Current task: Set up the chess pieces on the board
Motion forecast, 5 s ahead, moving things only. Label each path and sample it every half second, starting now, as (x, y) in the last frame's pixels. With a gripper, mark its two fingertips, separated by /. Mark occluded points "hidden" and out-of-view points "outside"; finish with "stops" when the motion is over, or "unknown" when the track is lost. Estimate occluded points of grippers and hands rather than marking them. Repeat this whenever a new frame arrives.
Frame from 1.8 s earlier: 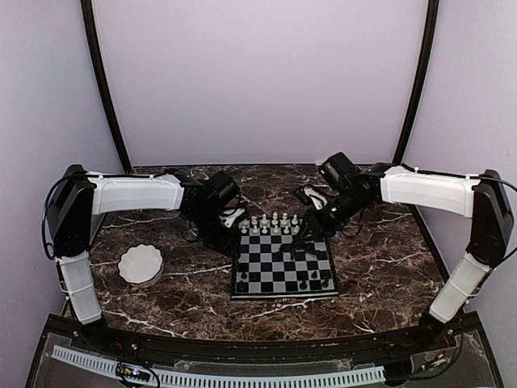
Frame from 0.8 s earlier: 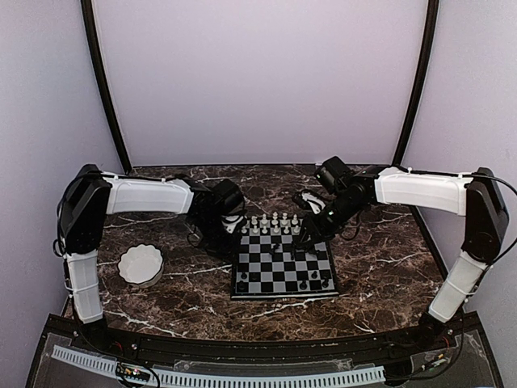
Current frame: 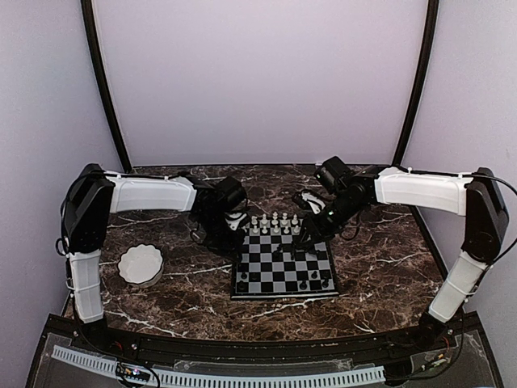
black pawn: (239, 258) (250, 247) (257, 238) (262, 232) (264, 230) (264, 230) (271, 237) hidden hidden hidden hidden
left gripper: (237, 258)/(241, 256) (248, 248)/(250, 246) (256, 238)/(258, 236) (260, 233)/(261, 230) (262, 231)/(263, 228) (262, 230)/(263, 226) (252, 232)/(265, 213) (222, 201)/(240, 188) (204, 180)/(210, 174) (199, 187)/(206, 183) (198, 192)/(204, 187)
right gripper: (295, 247)/(301, 249) (285, 231)/(294, 234) (270, 221)/(279, 226) (263, 226)/(272, 232) (263, 228)/(269, 232) (264, 229)/(267, 231) (270, 236)/(273, 238) (287, 260)/(291, 261) (307, 270)/(311, 270) (307, 276)/(312, 275) (307, 278)/(312, 277)

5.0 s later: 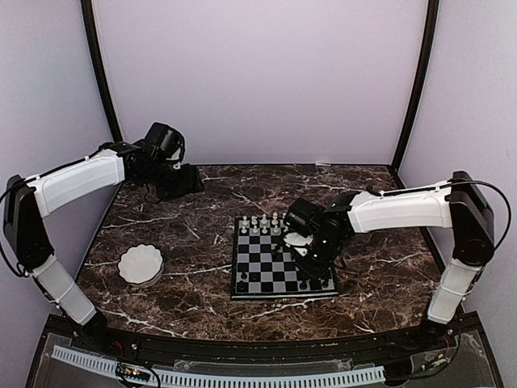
tall black chess piece: (276, 249) (276, 249) (276, 249) hidden hidden hidden hidden hidden hidden (283, 220) (285, 227)
left gripper: (198, 192)/(204, 188) (200, 195)/(207, 192) (211, 203)/(217, 200) (245, 232)/(252, 229) (271, 255)/(279, 252) (272, 255)/(280, 253) (272, 256)/(277, 254) (273, 251)/(278, 249) (277, 236)/(280, 234) (280, 230)/(283, 227) (276, 235)/(280, 231)
right gripper: (307, 278)/(312, 277) (304, 278)/(309, 278) (301, 273)/(311, 273) (311, 253)/(320, 256) (322, 238)/(331, 242) (323, 239)/(331, 243) (323, 239)/(332, 243) (319, 233)/(328, 238) (303, 218)/(314, 226) (290, 211)/(300, 220) (284, 222)/(289, 228)

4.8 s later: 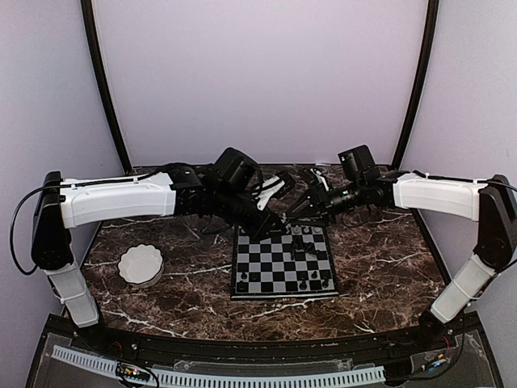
tall black chess piece: (286, 221) (283, 234) (280, 247) (277, 263) hidden hidden hidden hidden (280, 285) stops
left gripper: (284, 232)/(286, 229) (268, 239)/(273, 234) (252, 245)/(260, 239) (235, 249)/(246, 242) (227, 241)/(236, 232) (227, 240)/(236, 231) (229, 240)/(238, 231) (231, 240)/(241, 231) (234, 240)/(243, 232) (234, 240)/(244, 232) (238, 241)/(248, 233)
right gripper: (285, 215)/(291, 221) (282, 230)/(287, 235) (279, 245)/(284, 248) (276, 262)/(280, 265) (276, 284)/(281, 286) (280, 289)/(285, 292) (281, 291)/(287, 293) (280, 289)/(287, 292) (279, 286)/(288, 290) (277, 277)/(288, 282) (278, 266)/(290, 272)

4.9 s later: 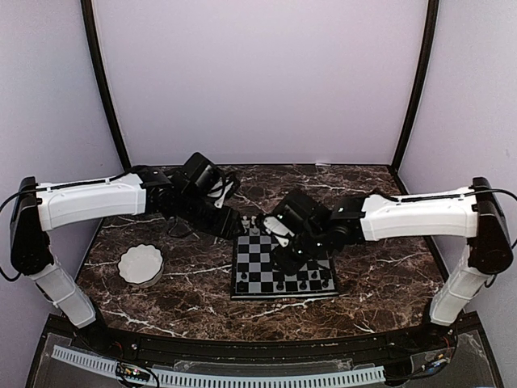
black pawn: hidden hidden (294, 245) hidden hidden hidden hidden hidden (277, 250) (276, 250) (271, 252)
left gripper: (235, 240)/(246, 232) (259, 248)/(268, 243) (280, 256)/(289, 253) (285, 257)/(293, 253) (289, 256)/(296, 253) (286, 257)/(292, 255) (281, 259)/(287, 257) (269, 261)/(275, 259) (264, 258)/(270, 255) (265, 254)/(271, 251) (267, 235)/(271, 232)
right gripper: (275, 268)/(288, 274) (300, 251)/(311, 256) (322, 236)/(332, 240) (325, 238)/(334, 242) (327, 240)/(337, 243) (325, 240)/(334, 243) (321, 240)/(331, 243) (308, 242)/(317, 246) (290, 237)/(299, 242) (290, 224)/(299, 231) (291, 210)/(301, 217)

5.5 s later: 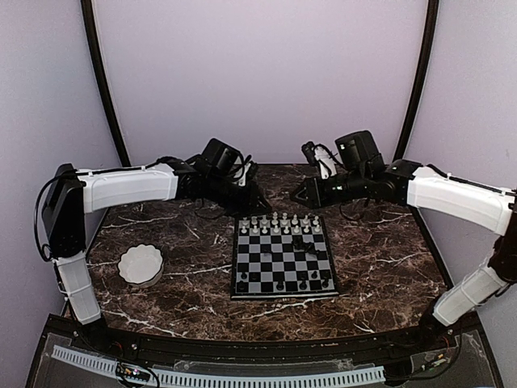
slim black chess piece: (271, 211) (275, 201) (277, 191) (277, 189) (277, 187) (277, 187) (283, 197) hidden hidden hidden hidden
black pawn: (267, 254) (270, 258) (274, 263) (280, 261) (285, 260) stops
left gripper: (269, 213)/(271, 209) (274, 203)/(275, 199) (276, 193)/(277, 189) (278, 190)/(278, 185) (279, 186)/(279, 181) (276, 187)/(278, 178) (268, 200)/(272, 188) (255, 211)/(259, 202) (243, 218)/(248, 211) (234, 221)/(240, 215) (228, 222)/(233, 216)
right gripper: (290, 196)/(301, 205) (279, 194)/(289, 203) (272, 190)/(280, 200) (272, 188)/(280, 196) (272, 186)/(279, 193) (274, 187)/(279, 192) (282, 195)/(286, 201) (290, 226)/(295, 228) (286, 242)/(291, 243) (279, 241)/(284, 242) (281, 242)/(286, 244)

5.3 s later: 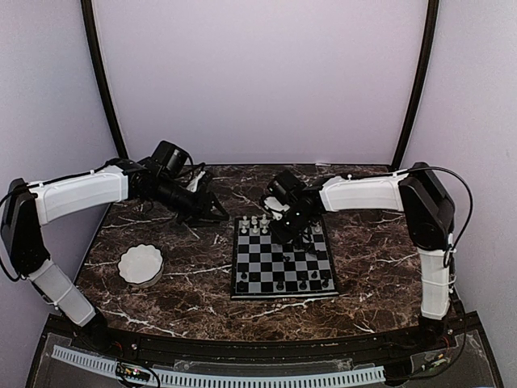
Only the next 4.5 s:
black pawn: (286, 259) (286, 259) (286, 259) (286, 259) (286, 259) (287, 259) (278, 237) (271, 223) (268, 220) (267, 219)
left gripper: (224, 222)/(229, 217) (224, 222)/(230, 216) (224, 221)/(231, 215) (226, 221)/(232, 215) (227, 221)/(234, 215) (228, 222)/(235, 216) (238, 217)/(243, 209) (249, 212)/(253, 202) (258, 215)/(262, 206) (265, 218)/(269, 210)
right gripper: (282, 243)/(288, 244) (282, 247)/(290, 248) (283, 251)/(292, 252) (284, 257)/(293, 257) (285, 261)/(293, 261) (286, 260)/(291, 260) (276, 237)/(281, 239) (269, 221)/(273, 225) (266, 219)/(270, 222) (265, 217)/(269, 221)

